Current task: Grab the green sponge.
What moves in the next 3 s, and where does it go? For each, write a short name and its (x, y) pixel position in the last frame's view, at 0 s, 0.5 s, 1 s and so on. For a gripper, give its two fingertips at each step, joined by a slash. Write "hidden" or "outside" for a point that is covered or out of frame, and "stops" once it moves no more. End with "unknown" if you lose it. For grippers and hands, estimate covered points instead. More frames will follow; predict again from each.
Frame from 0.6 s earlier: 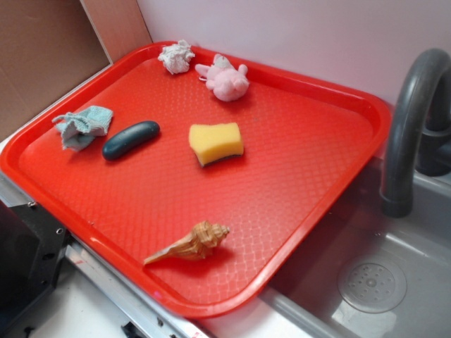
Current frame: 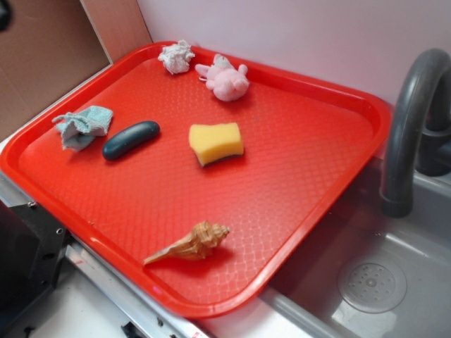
yellow sponge with green pad: (216, 144) (216, 144) (216, 144) (216, 144) (217, 145) (217, 147) (211, 126)
robot's right gripper: outside/(8, 24) (111, 34)/(127, 63) (192, 83)/(196, 115) (219, 118)/(222, 155) (221, 140)/(232, 180) (226, 146)/(235, 171) (217, 137)/(225, 153)

